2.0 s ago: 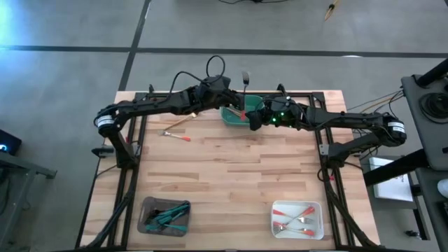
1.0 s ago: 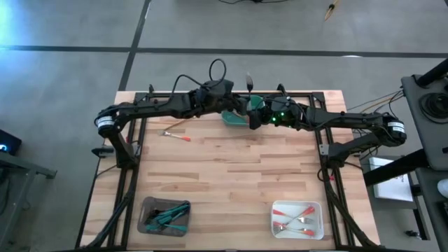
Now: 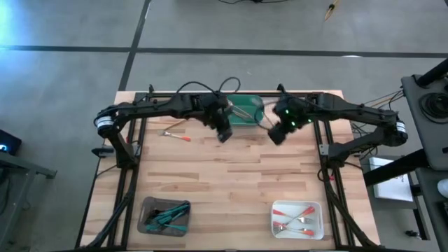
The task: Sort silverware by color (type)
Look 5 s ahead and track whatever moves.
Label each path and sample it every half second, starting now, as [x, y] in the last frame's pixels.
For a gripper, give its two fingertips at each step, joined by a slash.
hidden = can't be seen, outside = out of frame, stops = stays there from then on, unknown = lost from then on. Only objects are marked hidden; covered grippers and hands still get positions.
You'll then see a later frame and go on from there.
orange-handled fork: [266, 116] [274, 159] [282, 202] [289, 226] [296, 221] stops
robot's left gripper: [232, 127]/[232, 128] [215, 138]/[215, 139] [213, 139]/[213, 140] [209, 141]/[209, 141] [209, 140]/[209, 141] [207, 141]/[207, 142] [198, 143]/[197, 144] [183, 135]/[184, 136] [176, 138]/[176, 139] [175, 136]/[175, 137] [175, 133]/[175, 139]
robot's right gripper: [272, 132]/[272, 131] [293, 189]/[293, 189] [302, 231]/[302, 231] [309, 229]/[309, 229] [311, 230]/[311, 230] [312, 231]/[312, 230] [308, 231]/[313, 225] [300, 224]/[304, 220] [305, 203]/[310, 199] [307, 196]/[311, 193] [307, 196]/[311, 193]

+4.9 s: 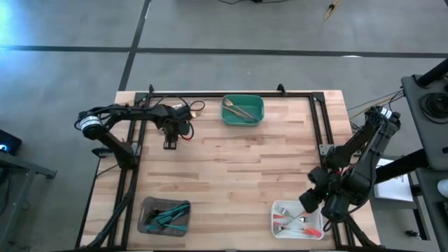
orange-handled fork: [174, 136] [175, 137] [178, 139] [202, 137] [232, 128] [241, 130] [244, 126] [244, 123] stops
robot's left gripper: [175, 134]/[175, 138] [174, 138]/[174, 140] [177, 140]/[177, 140] [202, 138]/[202, 138] [236, 125]/[236, 125] [243, 130]/[243, 130] [247, 125]/[247, 125] stops
robot's right gripper: [307, 196]/[311, 193] [307, 196]/[311, 192] [304, 194]/[309, 190] [289, 162]/[293, 159] [283, 132]/[288, 132] [268, 123]/[272, 122] [253, 117]/[258, 116] [248, 117]/[253, 116] [248, 115]/[252, 114] [246, 114]/[250, 113] [244, 111]/[247, 110]

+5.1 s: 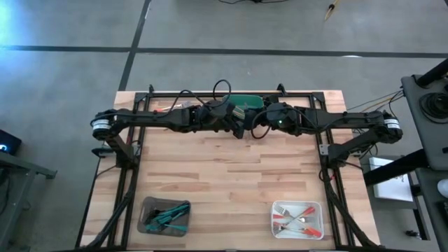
orange-handled fork: [245, 121] [249, 125] [263, 139] [285, 162] [310, 202] [296, 213] [293, 214] stops
robot's left gripper: [248, 122]/[248, 122] [248, 122]/[248, 122] [249, 128]/[250, 130] [238, 142]/[240, 146] [235, 144]/[237, 148] [235, 146]/[237, 150] [222, 153]/[225, 156] [202, 134]/[205, 139] [183, 116]/[186, 119] [183, 118]/[186, 122] [186, 116]/[189, 119]
robot's right gripper: [245, 110]/[247, 109] [246, 108]/[246, 108] [251, 108]/[251, 108] [272, 156]/[272, 156] [294, 196]/[294, 196] [284, 218]/[284, 217] [285, 217]/[285, 214] [284, 205]/[285, 201] [271, 183]/[272, 180] [265, 165]/[266, 162] [265, 164]/[266, 161]

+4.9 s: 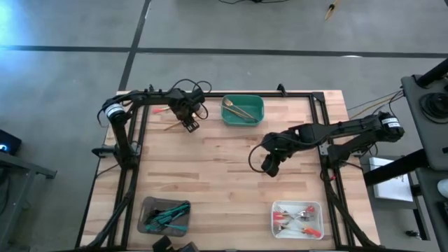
gold fork: [181, 122] [182, 122] [183, 123] [186, 122] [213, 106] [234, 100] [239, 107] [237, 113] [240, 116] stops
robot's left gripper: [184, 119]/[187, 122] [184, 116]/[188, 120] [184, 122]/[186, 123] [185, 123]/[185, 123] [209, 113]/[209, 113] [239, 97]/[239, 97] [239, 108]/[239, 108] [238, 110]/[239, 111] [232, 109]/[233, 112] [211, 105]/[213, 109] [195, 106]/[197, 109]
robot's right gripper: [264, 164]/[266, 161] [266, 163]/[267, 159] [266, 163]/[267, 159] [266, 163]/[267, 160] [267, 162]/[268, 159] [270, 161]/[271, 158] [275, 161]/[276, 158] stops

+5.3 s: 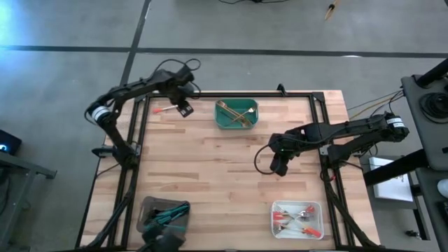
robot's left gripper: [183, 106]/[185, 109] [170, 105]/[172, 109] [169, 110]/[172, 113] [168, 104]/[171, 107] [170, 103]/[173, 106] [176, 101]/[179, 104] [177, 100]/[179, 103] [173, 102]/[175, 105] [175, 98]/[177, 101] [176, 104]/[177, 108] [176, 101]/[177, 105]

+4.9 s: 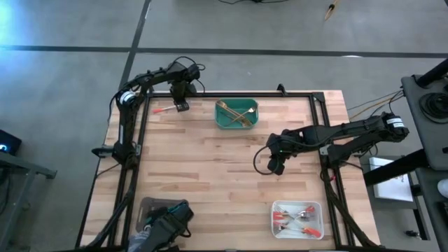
gray bin of teal cutlery: [162, 216] [162, 218] [162, 220] [161, 222] [161, 222] [161, 222] [166, 222] [171, 222] [174, 221] stops
robot's left gripper: [176, 101]/[177, 105] [176, 107]/[177, 110] [179, 107]/[181, 110] [177, 95]/[179, 98] [153, 110]/[157, 112] [159, 110]/[161, 112] [173, 109]/[174, 112] [182, 108]/[183, 111] [168, 100]/[170, 103] [161, 103]/[162, 106] [160, 108]/[161, 110]

